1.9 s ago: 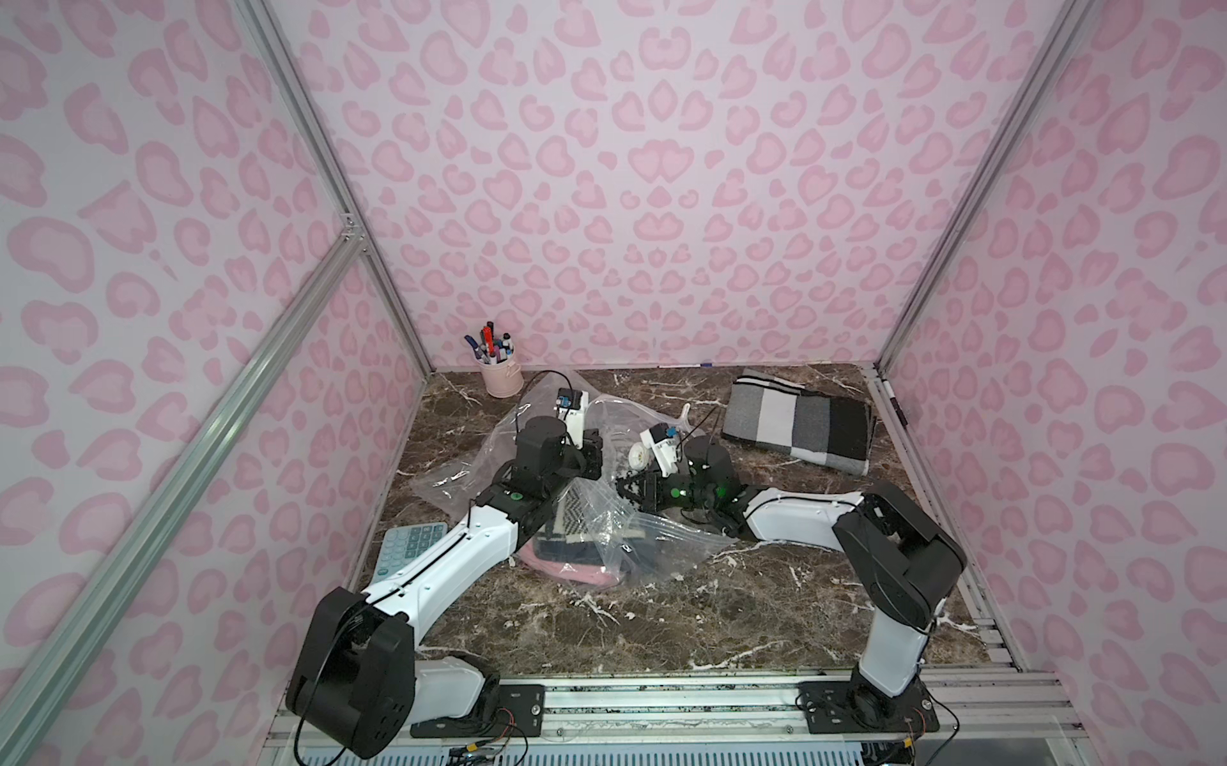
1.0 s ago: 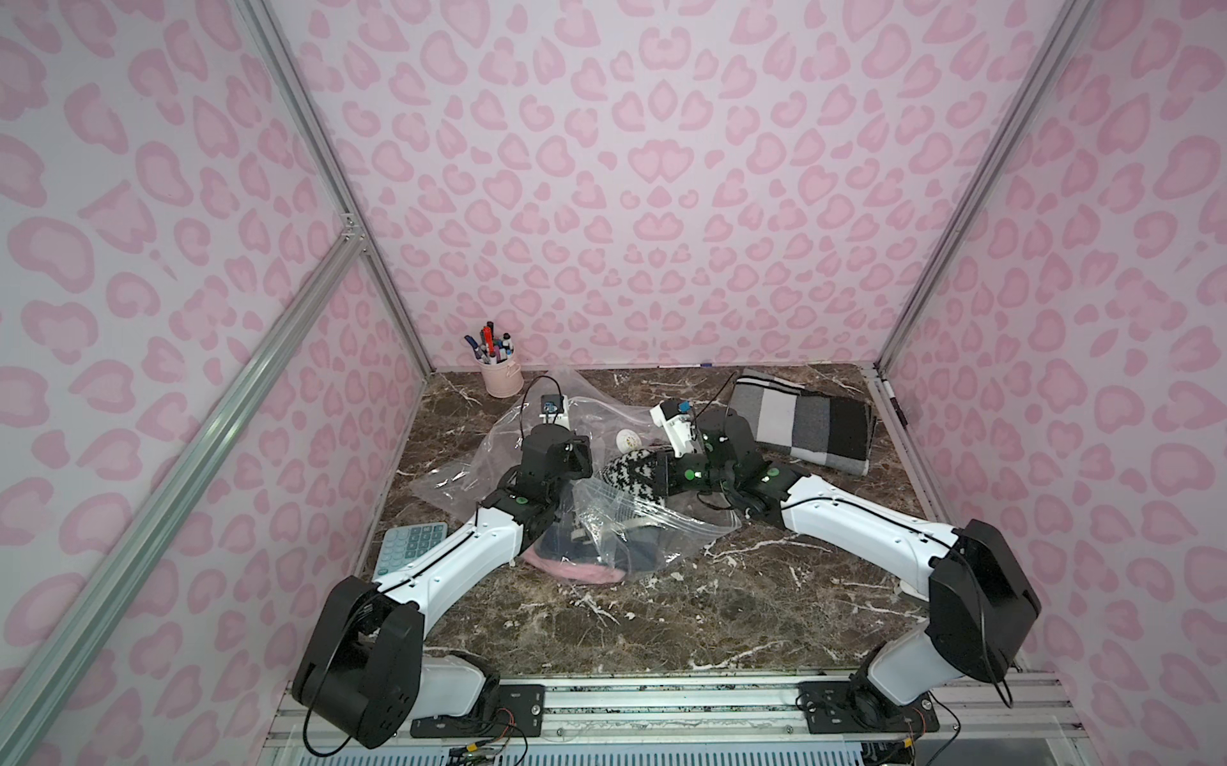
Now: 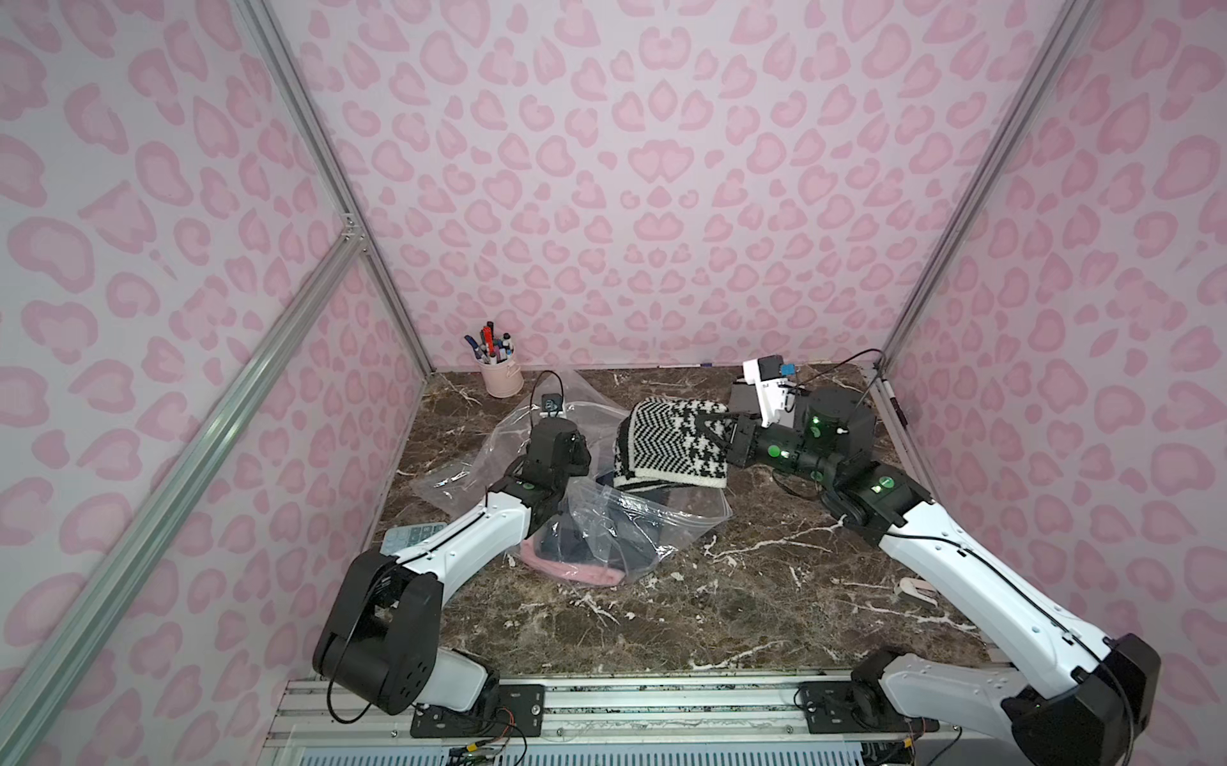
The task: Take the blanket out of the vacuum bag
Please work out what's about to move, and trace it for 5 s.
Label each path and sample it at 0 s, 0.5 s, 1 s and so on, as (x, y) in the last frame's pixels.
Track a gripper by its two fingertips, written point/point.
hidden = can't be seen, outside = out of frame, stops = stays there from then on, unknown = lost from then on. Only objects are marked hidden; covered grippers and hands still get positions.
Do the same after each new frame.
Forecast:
black and white houndstooth blanket: (675, 442) (722, 432) (758, 447) (790, 471) (804, 491) (783, 501) (770, 523) (777, 532) stops
navy plaid blanket: (600, 517) (596, 500) (593, 495) (591, 494) (591, 494) (591, 494) (591, 494) (591, 494) (591, 495) (591, 498) (581, 490)
pink blanket: (581, 529) (581, 516) (578, 511) (575, 507) (575, 507) (575, 507) (575, 507) (575, 507) (575, 507) (577, 509) (567, 503)
robot's left gripper: (565, 438)/(567, 438) (549, 433)/(550, 432) (542, 427)/(544, 427) (543, 428)/(544, 428) (545, 430)/(546, 430) (546, 428)/(547, 428) (548, 428)/(550, 428) (549, 429)/(551, 429) (551, 435)/(553, 435) (566, 437)/(568, 437) (529, 431)/(531, 430)
robot's right gripper: (697, 419)/(699, 418) (755, 406)/(757, 406) (794, 473)/(797, 474) (821, 455)/(824, 456) (802, 529)/(804, 531) (791, 451)/(793, 452) (796, 552)/(799, 554) (786, 544)/(826, 570) (760, 564)/(805, 575) (711, 534)/(760, 519) (716, 556)/(756, 523)

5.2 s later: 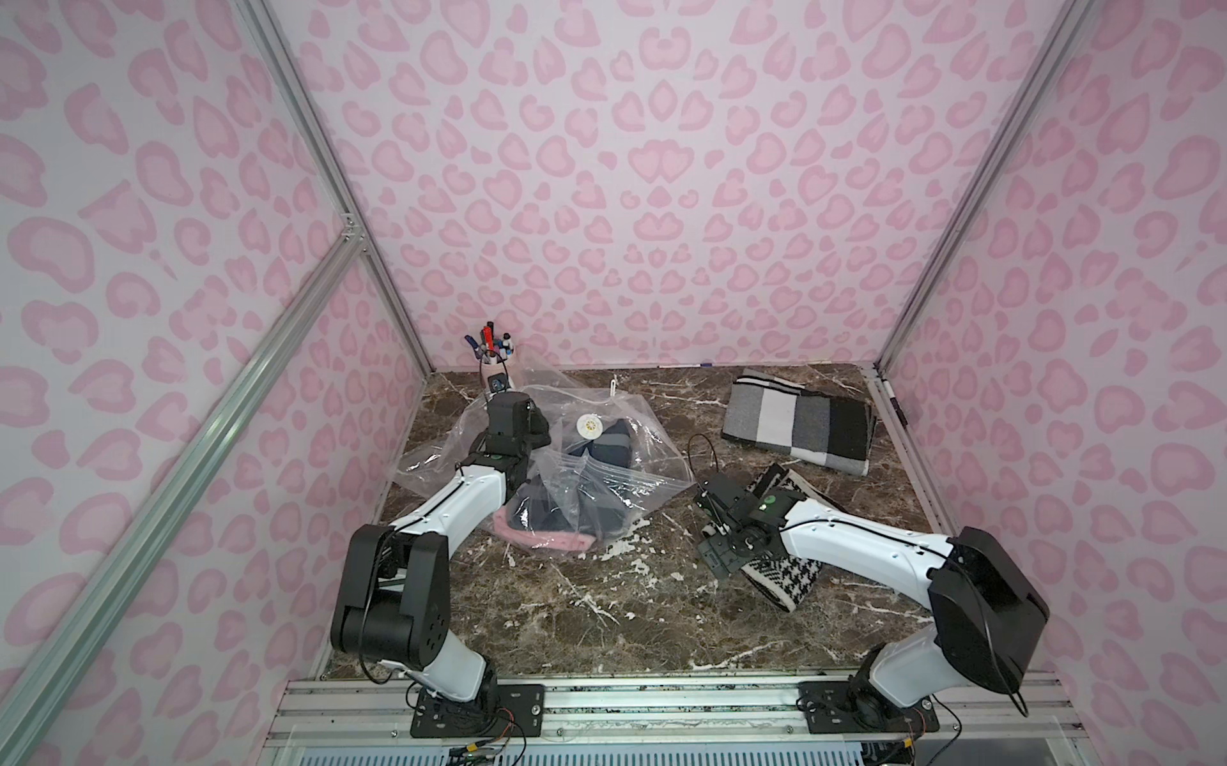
black and white houndstooth blanket: (778, 534) (774, 530) (769, 524) (764, 518) (821, 454) (884, 426) (914, 412) (910, 400) (888, 400) (873, 406) (860, 410)
robot's right gripper: (714, 559)/(755, 531) (717, 543)/(755, 527) (717, 520)/(721, 519) (734, 501)/(737, 501) (816, 426)/(819, 427) (896, 403)/(899, 406) (929, 387)/(932, 389) (922, 377)/(924, 379) (893, 379)/(896, 381) (875, 385)/(878, 387) (852, 379)/(855, 381)

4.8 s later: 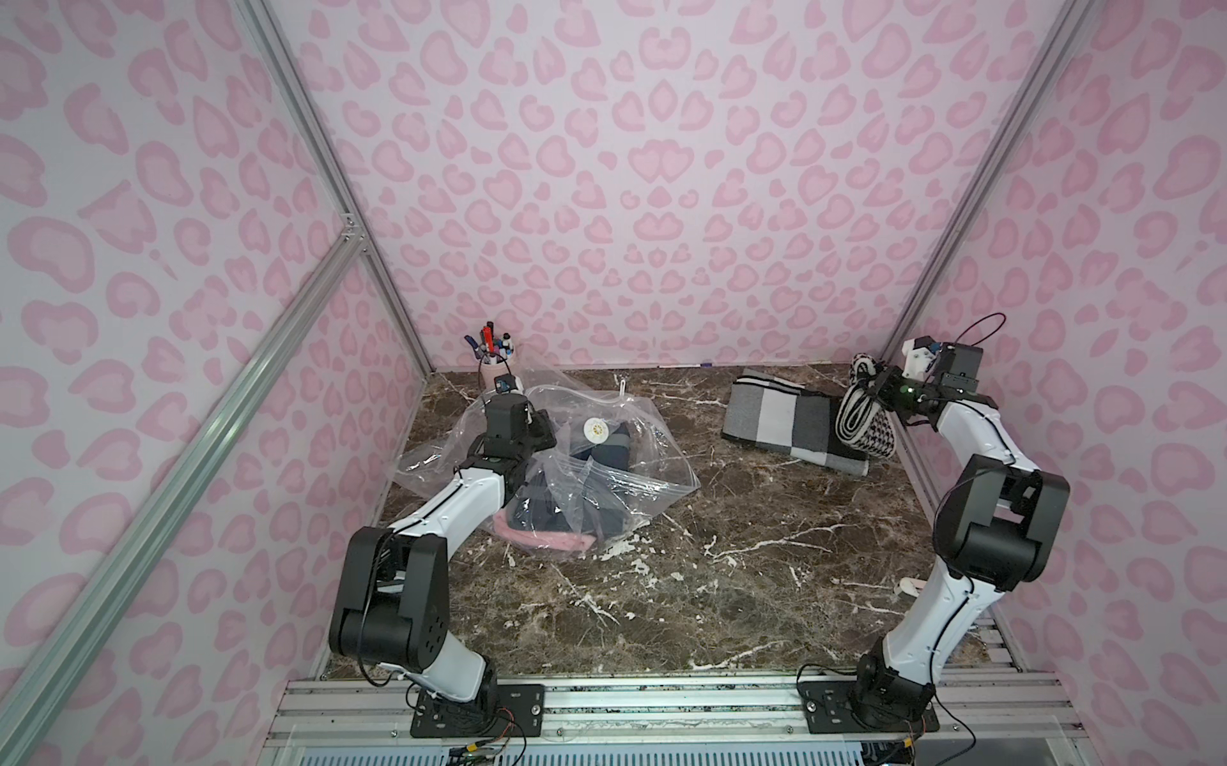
black and white houndstooth blanket: (865, 410) (852, 408) (835, 406) (823, 407) (814, 405) (808, 402) stops
robot's left gripper: (537, 419)/(539, 418) (539, 425)/(540, 424) (543, 424)/(544, 423) (543, 425)/(544, 425) (544, 425)/(544, 425) (543, 426)/(544, 425) (545, 426)/(547, 426) (549, 427)/(550, 427) (555, 420)/(556, 419) (567, 415)/(568, 414) (572, 418)/(573, 418)
robot's right gripper: (862, 381)/(864, 383) (838, 369)/(841, 372) (810, 380)/(812, 383) (794, 380)/(796, 383) (787, 382)/(789, 385) (785, 374)/(787, 377) (773, 349)/(789, 375) (760, 373)/(775, 398) (814, 382)/(830, 410) (812, 393)/(831, 418) (825, 410)/(855, 431)

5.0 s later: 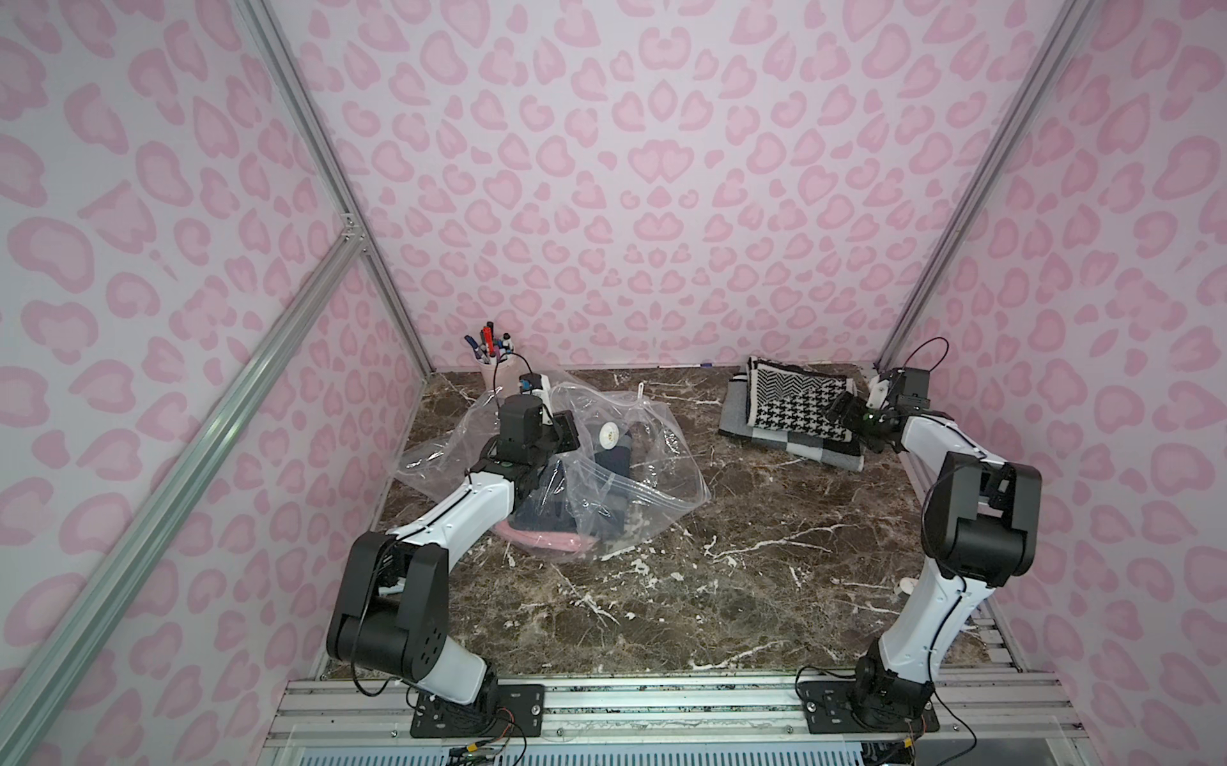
robot's right gripper: (825, 410)/(855, 431) (830, 410)/(862, 428) (834, 418)/(842, 423) (836, 407)/(839, 409) (819, 435)/(837, 446) (794, 394)/(823, 408) (779, 392)/(803, 404) (704, 472)/(727, 475) (623, 475)/(647, 477) (608, 482)/(632, 486) (604, 487)/(626, 489)

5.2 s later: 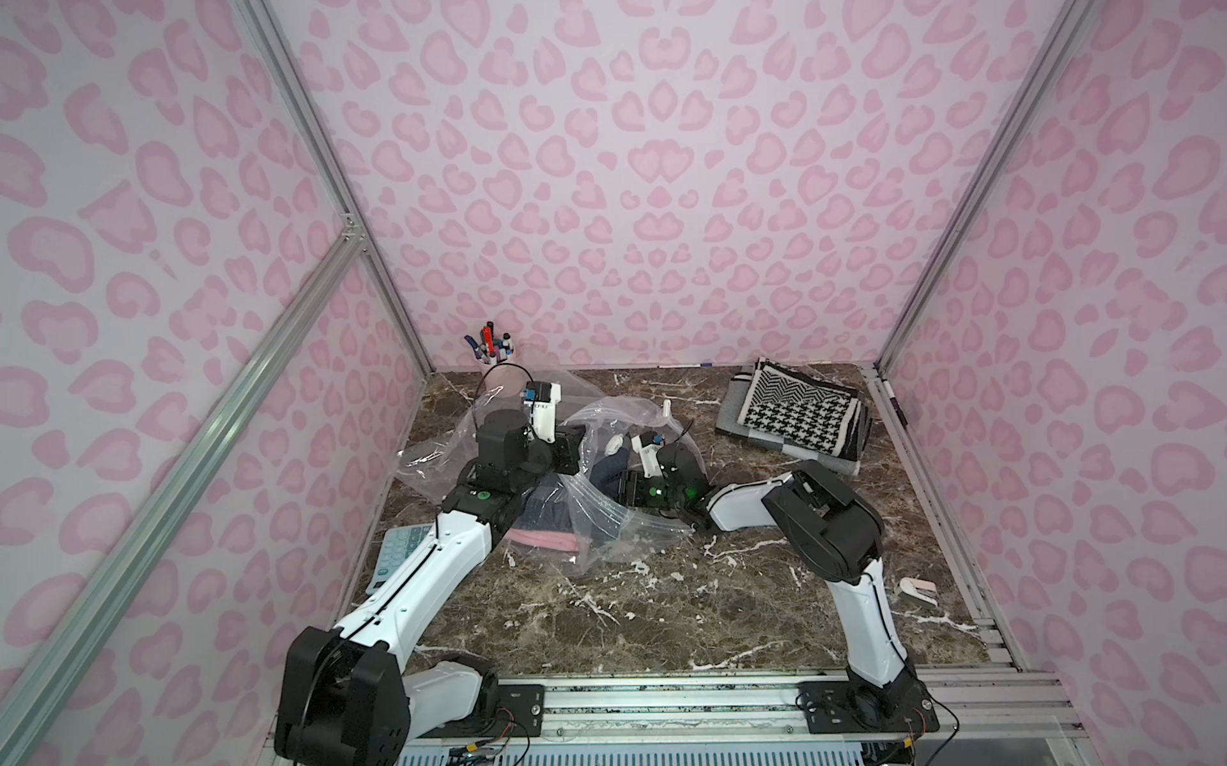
navy plaid blanket: (577, 488) (579, 488) (584, 492) (581, 492) (577, 492) (616, 484) (656, 428) (743, 401) (785, 426) (795, 460) (784, 489)
robot's left gripper: (583, 428)/(584, 428) (581, 430)/(582, 430) (558, 443)/(559, 442) (560, 405)/(561, 405) (572, 402)/(573, 401) (568, 427)/(569, 427) (557, 441)/(558, 441) (549, 431)/(551, 431) (548, 416)/(549, 416) stops
robot's right gripper: (601, 486)/(620, 487) (603, 483)/(605, 483) (603, 470)/(605, 470) (584, 485)/(587, 484) (583, 474)/(586, 473) (609, 448)/(611, 447) (660, 387)/(662, 387) (756, 360)/(759, 360) (801, 386)/(804, 386) (796, 419)/(799, 419) (788, 466)/(791, 467)

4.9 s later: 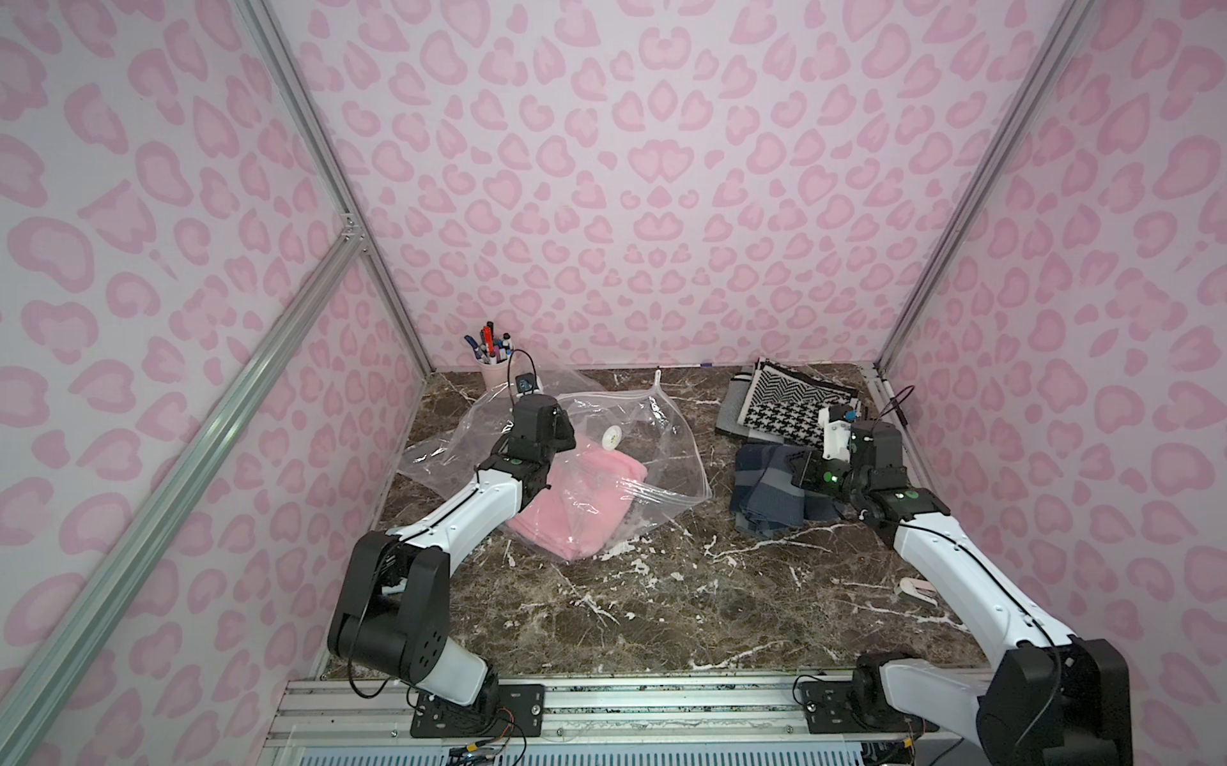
clear plastic vacuum bag: (566, 463) (566, 463) (566, 463) (567, 463) (569, 462) (569, 462) (569, 462) (558, 459) (544, 455) stops
navy plaid blanket: (786, 486) (780, 493) (786, 476) (779, 492) (767, 519) (777, 522) (768, 525) stops
pink blanket: (577, 502) (577, 502) (577, 502) (578, 502) (579, 502) (579, 502) (579, 501) (569, 494) (554, 486) stops
robot's left gripper: (551, 418)/(552, 418) (554, 419)/(555, 419) (556, 418)/(557, 418) (558, 422)/(560, 422) (564, 422)/(565, 422) (566, 424)/(567, 424) (567, 424)/(568, 423) (527, 406)/(528, 405) (510, 402)/(511, 401) stops
robot's right gripper: (787, 458)/(790, 459) (794, 487)/(796, 488) (795, 449)/(798, 450) (782, 517)/(784, 519) (802, 532)/(805, 534) (823, 535)/(826, 537) (781, 552)/(803, 561) (756, 532)/(796, 542) (703, 516)/(733, 511) (698, 518)/(724, 512) (706, 514)/(708, 514)

